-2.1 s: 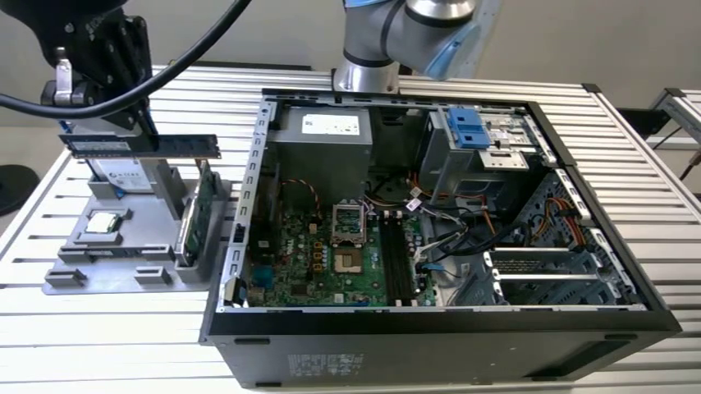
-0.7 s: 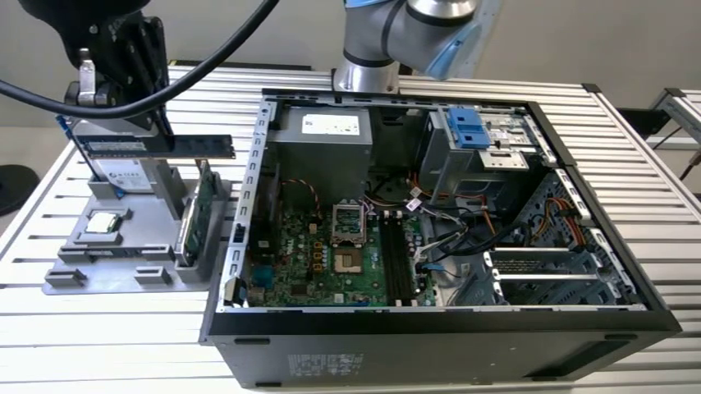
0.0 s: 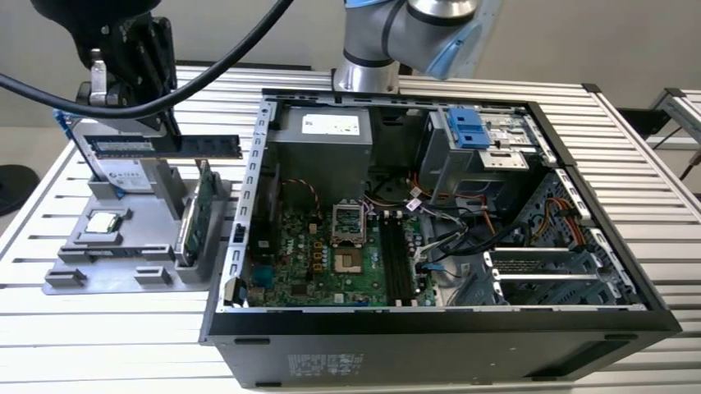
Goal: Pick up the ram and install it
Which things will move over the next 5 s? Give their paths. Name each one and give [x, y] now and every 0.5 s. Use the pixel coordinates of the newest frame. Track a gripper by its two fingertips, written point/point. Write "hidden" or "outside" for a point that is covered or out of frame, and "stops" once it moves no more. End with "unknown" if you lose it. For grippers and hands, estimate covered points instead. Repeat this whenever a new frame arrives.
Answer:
RAM stick: [164, 147] [169, 147] [175, 147] [181, 147] [186, 147] [191, 147] [195, 147] [199, 147] [203, 147] stops
gripper: [169, 150]/[169, 150] [175, 150]/[175, 150] [181, 150]/[181, 150] [187, 150]/[187, 150] [192, 150]/[192, 150] [197, 150]/[197, 150] [202, 150]/[202, 150] [206, 150]/[206, 150] [209, 150]/[209, 150] [213, 150]/[213, 150] [215, 151]/[215, 151]

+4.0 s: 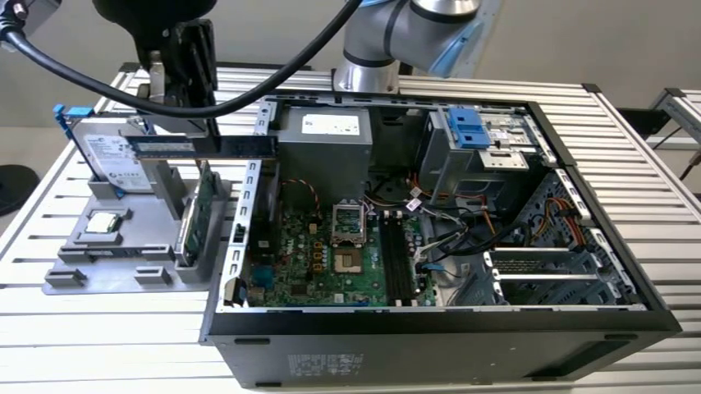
RAM stick: [203, 147] [205, 147] [208, 147] [210, 147] [212, 147] [217, 147] [222, 147] [228, 147] [234, 148] [240, 148] [245, 148]
gripper: [209, 150]/[209, 150] [213, 150]/[213, 150] [215, 151]/[215, 151] [216, 151]/[216, 151] [219, 151]/[219, 151] [223, 151]/[223, 151] [228, 151]/[228, 151] [234, 151]/[234, 151] [240, 151]/[240, 151] [245, 151]/[245, 151] [250, 151]/[250, 151]

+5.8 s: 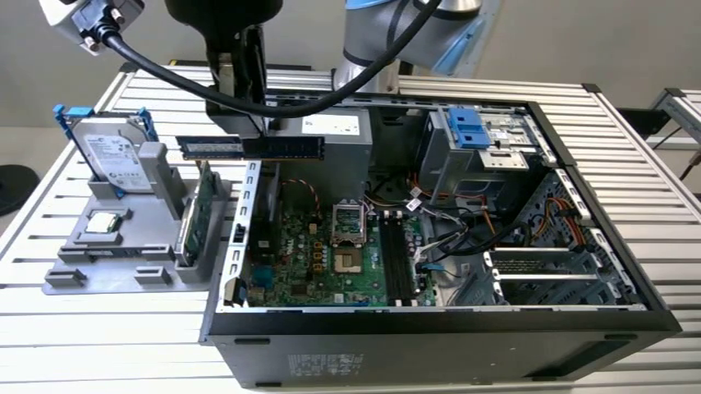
RAM stick: [251, 148] [256, 148] [260, 148] [264, 148] [268, 148] [273, 148] [277, 148] [281, 148] [285, 148] [289, 148] [294, 148]
gripper: [257, 151]/[257, 151] [261, 151]/[261, 151] [265, 151]/[265, 151] [269, 151]/[269, 151] [273, 151]/[273, 151] [277, 151]/[277, 151] [281, 151]/[281, 151] [285, 151]/[285, 151] [289, 151]/[289, 151] [293, 151]/[293, 151] [298, 151]/[298, 151]

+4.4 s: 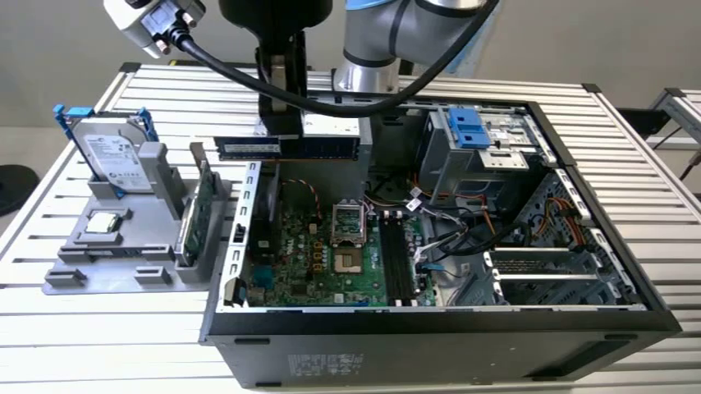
RAM stick: [288, 148] [293, 148] [298, 148] [304, 149] [309, 149] [315, 149] [322, 149] [330, 149] [338, 149] [346, 149] [353, 149]
gripper: [292, 151]/[292, 151] [297, 151]/[297, 151] [303, 151]/[303, 151] [310, 151]/[310, 151] [315, 151]/[315, 151] [321, 151]/[321, 151] [327, 151]/[327, 151] [335, 151]/[335, 151] [343, 151]/[343, 151] [351, 151]/[351, 151] [359, 152]/[359, 152]

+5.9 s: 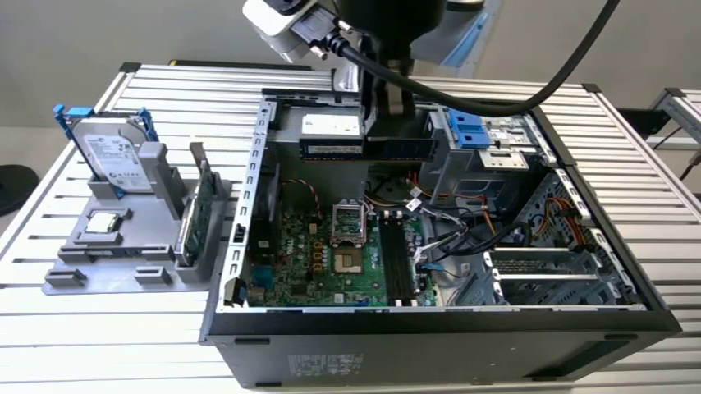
RAM stick: [368, 150] [375, 150] [382, 150] [388, 150] [395, 150] [402, 150] [410, 151] [417, 151] [424, 151] [429, 151] [435, 151]
gripper: [372, 152]/[372, 152] [379, 152]/[379, 152] [386, 152]/[386, 152] [393, 152]/[393, 152] [400, 152]/[400, 152] [408, 152]/[408, 152] [415, 152]/[415, 152] [422, 152]/[422, 152] [428, 152]/[428, 152] [433, 152]/[433, 152] [439, 152]/[439, 152]

